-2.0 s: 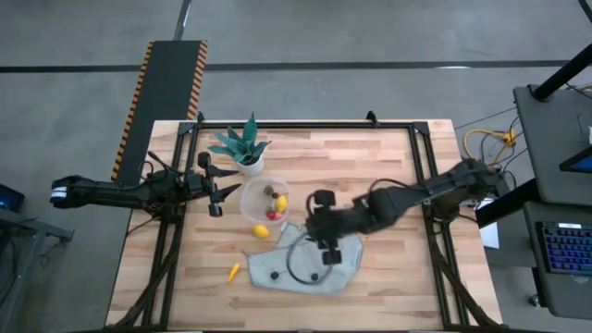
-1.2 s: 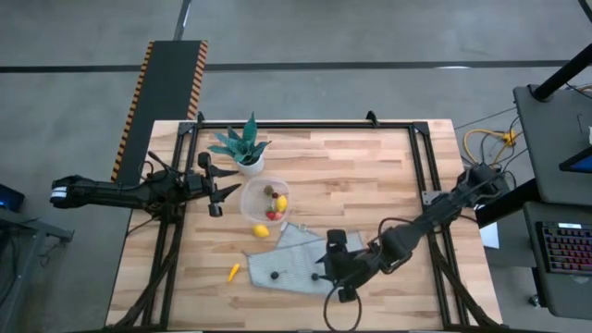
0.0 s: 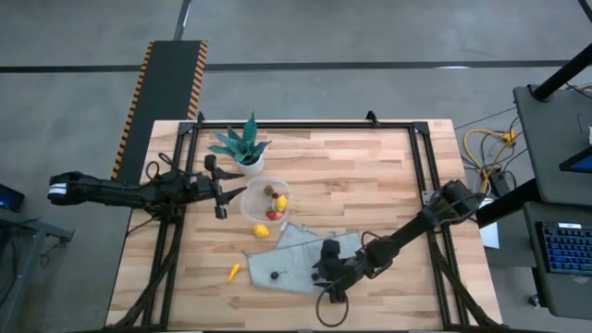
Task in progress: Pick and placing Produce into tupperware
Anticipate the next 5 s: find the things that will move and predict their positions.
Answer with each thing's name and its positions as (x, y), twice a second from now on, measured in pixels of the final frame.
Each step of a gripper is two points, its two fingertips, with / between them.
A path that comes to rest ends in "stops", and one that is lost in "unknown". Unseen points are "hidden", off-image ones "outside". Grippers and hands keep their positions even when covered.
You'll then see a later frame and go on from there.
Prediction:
dark cherry: (314, 277) (314, 277) (314, 277) (314, 277) (314, 277) (313, 275) (310, 273) (307, 264) (304, 255) stops
robot's right gripper: (314, 283)/(313, 268) (311, 285)/(310, 270) (312, 284)/(311, 270) (312, 283)/(311, 269) (312, 282)/(311, 271) (311, 279)/(311, 274) (309, 277)/(309, 273) (298, 242)/(298, 242) (292, 235)/(292, 235) (301, 264)/(299, 258) (303, 263)/(300, 251)

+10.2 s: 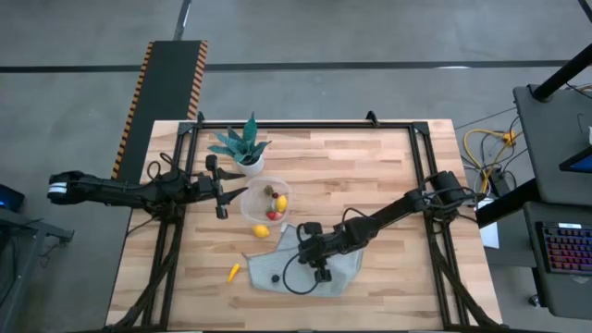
dark cherry: (302, 259) (287, 245) (278, 209) (276, 194) (277, 193) (282, 192) stops
robot's left gripper: (243, 175)/(245, 185) (243, 174)/(245, 185) (243, 174)/(245, 185) (243, 174)/(245, 185) (243, 174)/(245, 185) (241, 182)/(240, 193) (249, 190)/(247, 201) (253, 188)/(252, 200) (258, 188)/(257, 199) (260, 187)/(260, 199) (258, 182)/(258, 193)
robot's right gripper: (301, 261)/(301, 257) (288, 247)/(287, 243) (276, 214)/(276, 210) (278, 196)/(278, 192) (277, 198)/(277, 190) (284, 192)/(284, 183) (327, 207)/(326, 198) (359, 238)/(357, 230) (364, 203)/(364, 199) (375, 202)/(375, 197) (375, 199)/(375, 195)

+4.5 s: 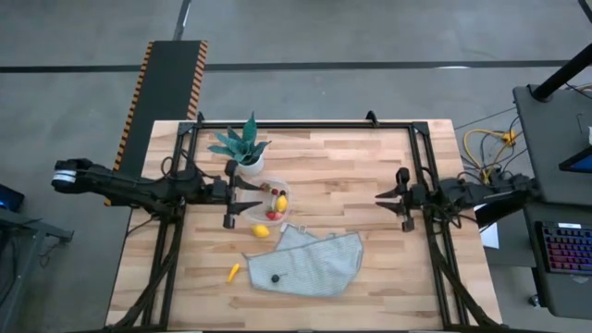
robot's left gripper: (260, 187)/(260, 199) (258, 182)/(258, 193) (260, 178)/(261, 193) (247, 210)/(249, 223) (239, 252)/(244, 265) (234, 261)/(245, 269) (230, 267)/(241, 275) stops

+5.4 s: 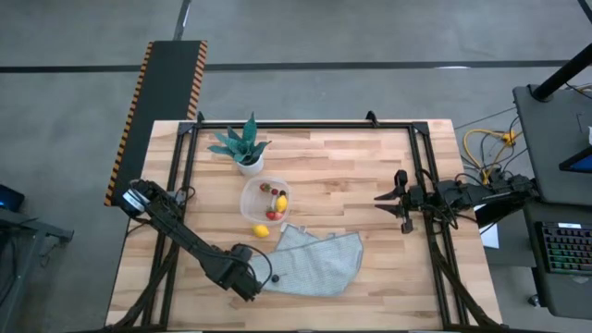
yellow chili pepper: hidden hidden hidden (244, 260) (255, 241) (265, 217) (266, 198) stops
robot's left gripper: (232, 275)/(238, 280) (234, 279)/(234, 279) (233, 280)/(233, 280) (242, 263)/(242, 263) (255, 241)/(255, 241) (262, 223)/(262, 223) (261, 199)/(261, 199) (260, 194)/(260, 194) (261, 197)/(261, 197) stops

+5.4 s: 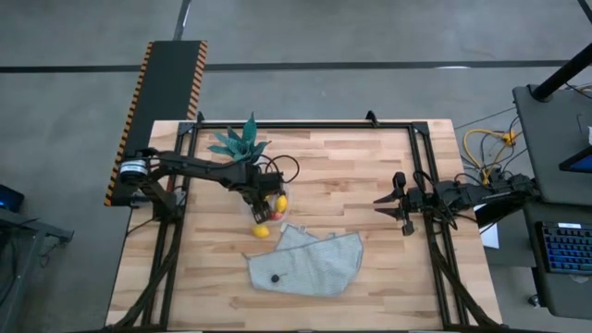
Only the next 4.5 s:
robot's left gripper: (262, 198)/(265, 206) (271, 213)/(272, 223) (269, 240)/(270, 251) (273, 262)/(272, 273) (270, 275)/(271, 287) (275, 270)/(276, 282) (277, 269)/(278, 281) (277, 269)/(278, 281) (275, 275)/(276, 286) (276, 275)/(277, 286)

